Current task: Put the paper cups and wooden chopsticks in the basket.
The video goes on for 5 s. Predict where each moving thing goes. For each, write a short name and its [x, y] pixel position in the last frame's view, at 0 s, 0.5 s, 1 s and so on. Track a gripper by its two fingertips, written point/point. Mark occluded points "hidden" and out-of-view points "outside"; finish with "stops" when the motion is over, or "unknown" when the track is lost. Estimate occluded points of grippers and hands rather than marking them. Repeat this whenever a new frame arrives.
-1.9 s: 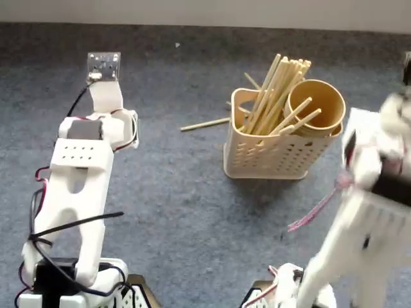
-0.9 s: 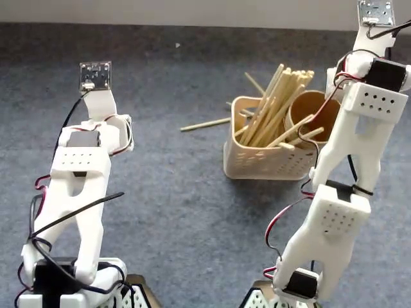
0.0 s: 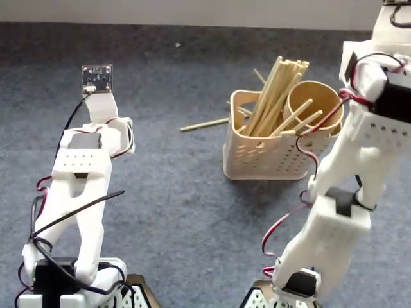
beige plastic basket: [280, 137] [279, 137] [279, 136] [276, 138] [272, 141] [303, 152] [330, 165] [338, 175] [337, 176] [342, 158] [344, 158]
stack of brown paper cups: [312, 112] [312, 114] [312, 111] [307, 114] [302, 118] [336, 139] [366, 158] [375, 173] [374, 174] [382, 144] [387, 143]
bundle of wooden chopsticks: [272, 105] [271, 107] [272, 104] [269, 107] [265, 110] [299, 125] [330, 141] [340, 154] [338, 155] [344, 130] [348, 127]
wooden chopstick: [281, 106] [281, 106] [281, 106] [281, 106] [281, 106] [303, 102] [335, 107] [346, 109] stops
left gripper: [106, 147]/[114, 147] [110, 149]/[118, 149] [110, 149]/[118, 149] [110, 149]/[118, 149] [110, 149]/[118, 149] [110, 149]/[118, 149] [110, 149]/[118, 149] [112, 149]/[119, 149] [117, 150]/[125, 150] [119, 150]/[127, 151] [149, 133]/[157, 136]
right gripper: [361, 74]/[390, 78] [328, 116]/[361, 119] [326, 116]/[354, 121] [322, 122]/[342, 126] [317, 128]/[328, 131] [351, 150]/[361, 154] [380, 171]/[388, 176] [388, 187]/[395, 193] [386, 187]/[394, 193] [394, 159]/[403, 164] [399, 158]/[409, 164]

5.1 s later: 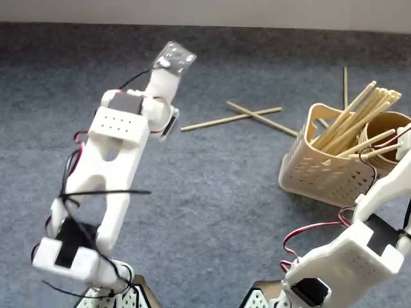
wooden chopstick: [231, 119] [231, 119] [231, 119] [232, 120] [233, 120] [231, 119] [223, 112] hidden [369, 51] [375, 70] [376, 76]
left gripper: [155, 130]/[162, 133] [180, 110]/[191, 123] [184, 117]/[195, 132] [187, 120]/[195, 131] [189, 123]/[195, 131] [192, 124]/[195, 130] [200, 115]/[203, 120] [219, 80]/[224, 84] [344, 82]/[350, 87] [358, 89]/[363, 94] [358, 96]/[364, 101]
right gripper: [399, 157]/[410, 164] [397, 145]/[410, 162] outside outside outside [354, 273]/[410, 258] stops

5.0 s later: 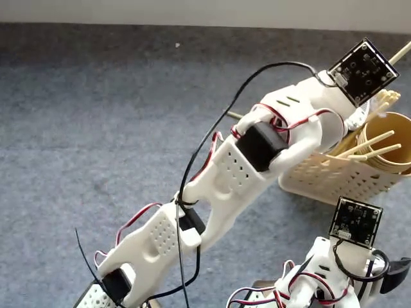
wooden chopstick: [376, 76] [376, 86] [347, 142] stops
left gripper: [358, 96]/[364, 101] [356, 107]/[362, 112] [358, 105]/[383, 124] [253, 62]/[278, 79] [208, 73]/[220, 94] [216, 96]/[216, 115] [224, 91]/[225, 100] [199, 60]/[204, 65] [250, 62]/[256, 67] [281, 87]/[301, 103] [311, 116]/[324, 128]

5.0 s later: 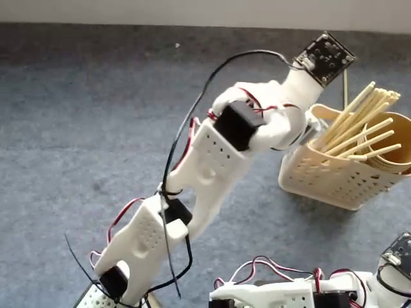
beige plastic basket: [344, 158] [344, 159] [318, 153] [285, 145] [232, 127] [188, 131] [170, 130] stops
stack of brown paper cups: [387, 143] [386, 145] [357, 140] [322, 134] [266, 114] [213, 112] [193, 109] stops
bundle of wooden chopsticks: [348, 127] [348, 129] [323, 121] [291, 111] [236, 94] [183, 98] [164, 97] stops
wooden chopstick: [345, 142] [344, 149] [315, 142] [279, 130] [225, 114] [175, 120] [156, 117] [157, 113] stops
wooden chopstick: [346, 109] [346, 109] [352, 110] [359, 110] stops
left gripper: [311, 116]/[324, 128] [311, 128]/[319, 136] [286, 123]/[292, 128] [255, 112]/[261, 116] [200, 97]/[206, 101] [147, 106]/[153, 109] [114, 98]/[127, 104] [71, 49]/[87, 62] outside outside outside

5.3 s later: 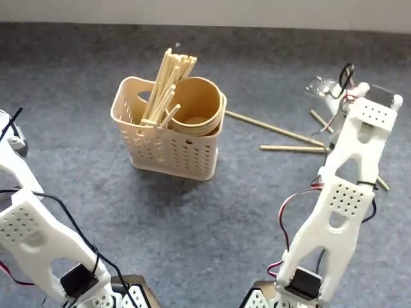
wooden chopstick: [274, 128] [274, 128] [299, 93] [312, 81] [319, 74] stops
wooden chopstick: [350, 150] [350, 150] [342, 159] [335, 86] [289, 36] [188, 27] [137, 33] [143, 35] [147, 51] [136, 103] [142, 98]
wooden chopstick: [315, 150] [315, 150] [326, 139] [328, 72] [288, 28] [187, 21] [136, 27] [143, 29] [146, 45] [148, 95] [147, 94]
right gripper: [336, 145]/[357, 128] [338, 156]/[358, 140] [339, 158]/[345, 153] [332, 85]/[339, 83] [283, 30]/[293, 28] [179, 9]/[191, 8] [128, 22]/[141, 20] [135, 20]/[146, 19] [138, 33]/[148, 31] [139, 39]/[168, 31] [213, 55]/[240, 51]

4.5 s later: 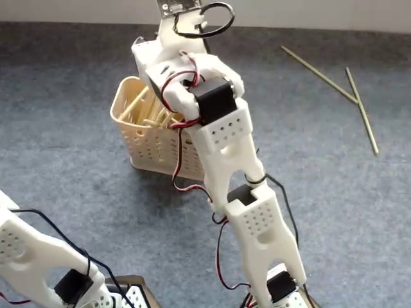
wooden chopstick: [319, 74] [319, 74] [319, 74] [319, 74] [316, 74] [314, 74] [306, 75] [281, 80] hidden hidden hidden
wooden chopstick: [362, 110] [362, 110] [362, 110] [362, 110] [353, 113] [345, 115] [333, 120] [308, 131] [255, 96] [203, 61] [164, 55]
wooden chopstick: [136, 103] [142, 98] [148, 92] [154, 87] stops
right gripper: [139, 39]/[168, 31] [213, 55]/[240, 51] [287, 71]/[312, 71] [361, 87]/[384, 92] [352, 103]/[369, 106] [342, 119]/[355, 121] [331, 133]/[339, 134] [311, 141]/[317, 139] [255, 88]/[263, 87] [200, 36]/[209, 35] [158, 20]/[167, 19]

